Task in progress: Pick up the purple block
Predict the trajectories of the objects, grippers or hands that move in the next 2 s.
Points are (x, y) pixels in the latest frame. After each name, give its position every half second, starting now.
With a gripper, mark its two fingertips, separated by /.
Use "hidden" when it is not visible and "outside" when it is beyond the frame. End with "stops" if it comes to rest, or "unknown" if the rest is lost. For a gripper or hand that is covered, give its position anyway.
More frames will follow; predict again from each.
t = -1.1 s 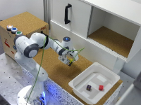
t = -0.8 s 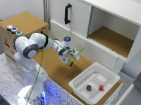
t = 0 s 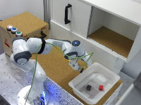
gripper: (88, 64)/(82, 59) (93, 72)/(87, 67) (97, 77)/(90, 73) (96, 76)/(88, 73) (93, 81)/(84, 78)

